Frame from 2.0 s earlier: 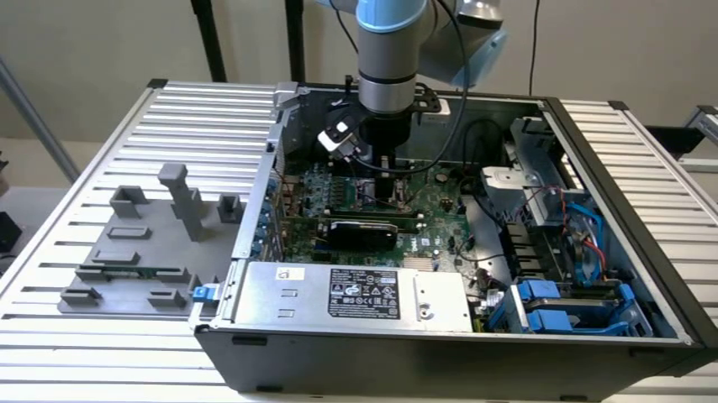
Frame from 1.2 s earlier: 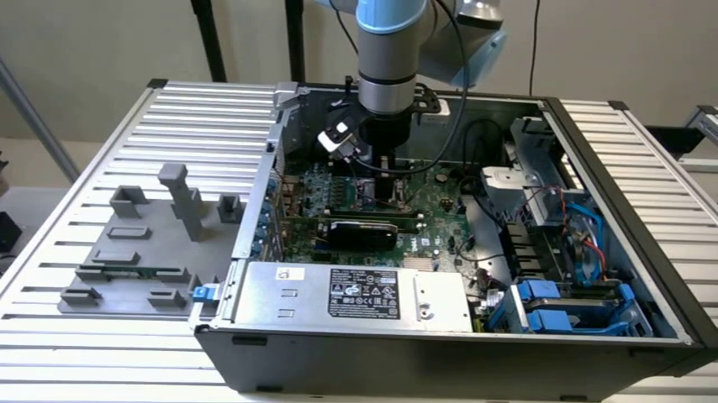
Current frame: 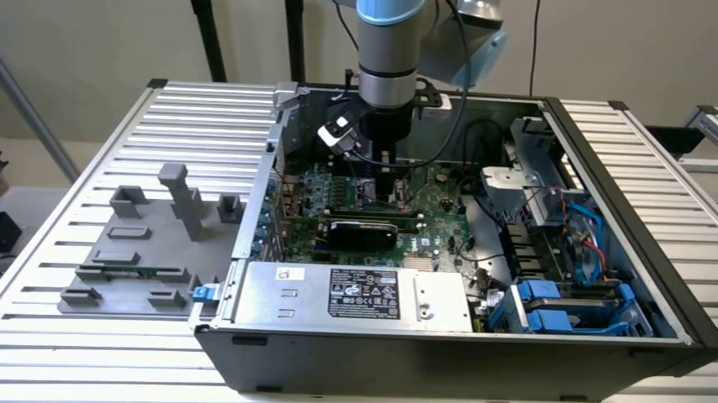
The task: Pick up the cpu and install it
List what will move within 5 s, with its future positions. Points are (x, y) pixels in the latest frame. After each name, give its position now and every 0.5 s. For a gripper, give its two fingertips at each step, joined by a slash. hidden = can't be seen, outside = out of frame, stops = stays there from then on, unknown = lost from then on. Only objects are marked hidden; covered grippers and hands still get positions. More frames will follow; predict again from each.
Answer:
gripper: (381, 205)/(379, 184) (381, 202)/(380, 181) (381, 199)/(380, 185) (381, 196)/(380, 189) (380, 192)/(380, 192) (380, 192)/(380, 192) (380, 192)/(380, 192) (384, 192)/(384, 192) (392, 187)/(392, 186) (405, 178)/(404, 178) (419, 171)/(419, 171)

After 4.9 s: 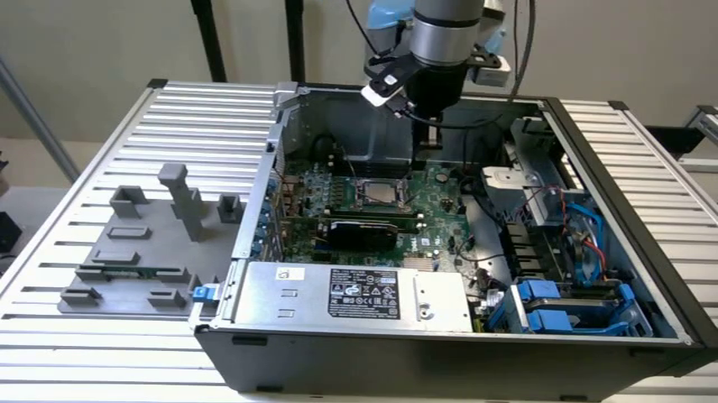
metal CPU socket cover: (414, 182) (414, 182) (414, 182) (414, 182) (414, 182) (410, 184) (402, 186) (393, 189) (384, 191) stops
gripper: (416, 172)/(416, 172) (429, 171)/(429, 171) (440, 172)/(440, 171) (439, 176)/(439, 176) (437, 180)/(437, 180) (430, 180)/(430, 180) (419, 180)/(419, 180) (406, 180)/(406, 180) (393, 180)/(393, 180) (380, 180)/(380, 180) (368, 181)/(368, 181)

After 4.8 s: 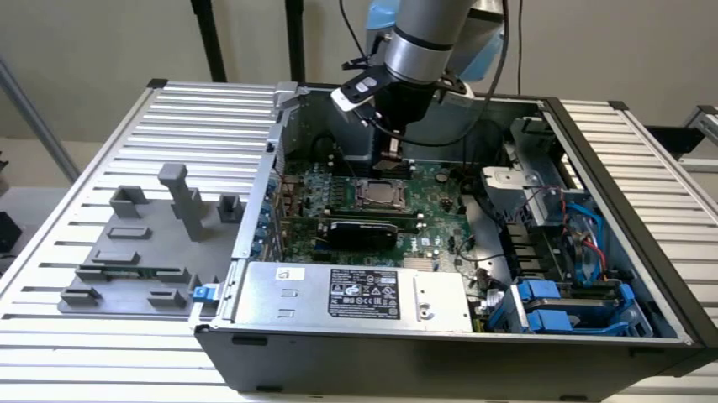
gripper: (372, 180)/(372, 180) (362, 182)/(362, 182) (356, 183)/(356, 183) (356, 183)/(356, 183) (356, 183)/(356, 183) (355, 183)/(355, 183) (345, 182)/(345, 182) (338, 182)/(338, 182) stops

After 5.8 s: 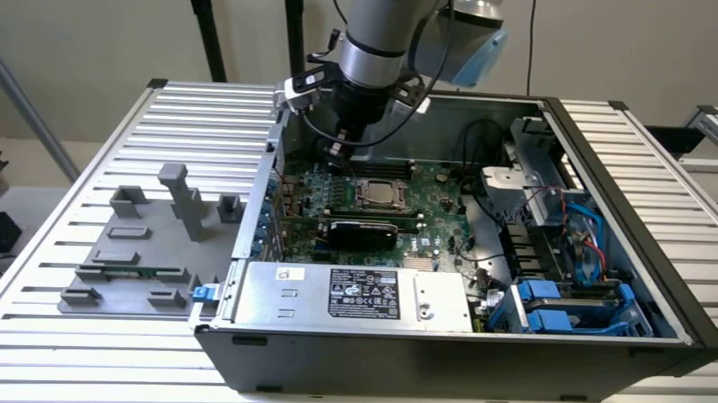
gripper: (337, 177)/(337, 177) (337, 176)/(337, 176) (338, 175)/(338, 175) (338, 172)/(339, 172) (339, 166)/(339, 166) (336, 165)/(336, 165) (330, 164)/(330, 163) (329, 160)/(329, 160) (329, 159)/(330, 158) stops

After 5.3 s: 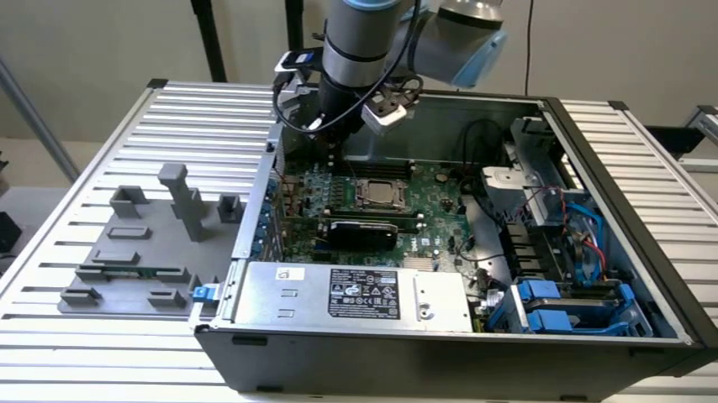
thin metal socket lever: (350, 166) (352, 165) (355, 165) (357, 165) (360, 165) (363, 166) (366, 166) stops
gripper: (333, 154)/(333, 154) (334, 154)/(335, 154) (338, 154)/(338, 154) (345, 155)/(345, 155) (355, 155)/(355, 155) (363, 156)/(363, 156) (363, 157)/(364, 157) (364, 158)/(364, 158) (363, 161)/(363, 161) (362, 164)/(363, 164) (362, 168)/(362, 168)

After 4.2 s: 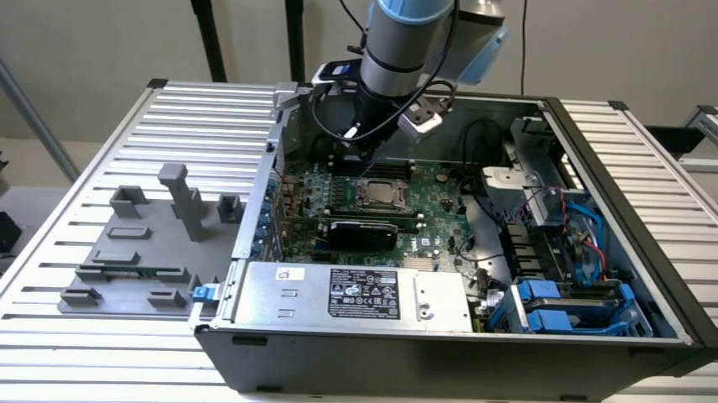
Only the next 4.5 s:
gripper: (363, 162)/(363, 162) (362, 166)/(362, 166) (361, 170)/(362, 170) (361, 173)/(362, 173) (361, 173)/(362, 173) (361, 173)/(362, 173) (363, 175)/(363, 175) (366, 176)/(366, 176) (369, 177)/(369, 177) (372, 178)/(372, 178)

